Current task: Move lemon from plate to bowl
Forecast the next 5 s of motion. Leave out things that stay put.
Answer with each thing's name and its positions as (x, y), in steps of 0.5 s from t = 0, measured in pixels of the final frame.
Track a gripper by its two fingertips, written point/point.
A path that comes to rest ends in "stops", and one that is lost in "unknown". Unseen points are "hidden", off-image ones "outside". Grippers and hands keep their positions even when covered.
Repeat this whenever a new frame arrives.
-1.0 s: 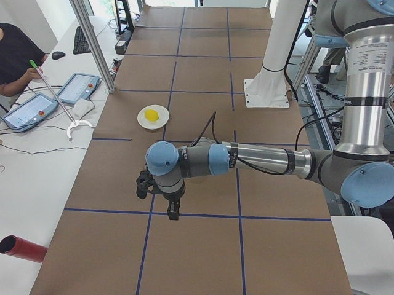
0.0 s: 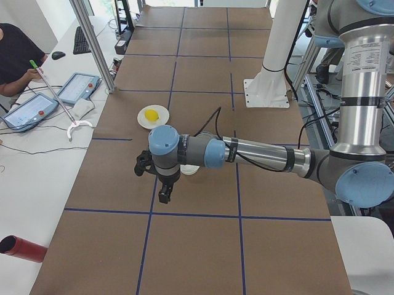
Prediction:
yellow lemon: (151, 115) (151, 115) (151, 115) (151, 115) (151, 115) (151, 115) (152, 116) (157, 120) (161, 125) (175, 143) (187, 160)
black robot gripper: (163, 203)/(166, 198) (156, 176)/(158, 170) (148, 148)/(151, 143) (141, 120)/(143, 115) (143, 120)/(145, 114) (145, 121)/(148, 114) (148, 123)/(151, 116) (152, 126)/(155, 120) (156, 131)/(159, 124) (171, 151)/(173, 143) (184, 168)/(186, 160)

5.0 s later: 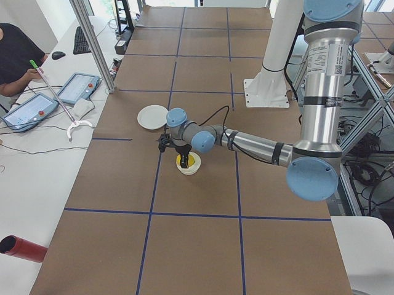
black robot gripper: (184, 168)/(186, 160) (188, 167)/(189, 158) (187, 166)/(188, 158) (181, 165)/(182, 158) (170, 169)/(172, 162) (162, 210)/(165, 202) (163, 224)/(165, 216) (166, 230)/(167, 222) (167, 230)/(168, 222) (168, 229)/(170, 221) (170, 228)/(171, 220)

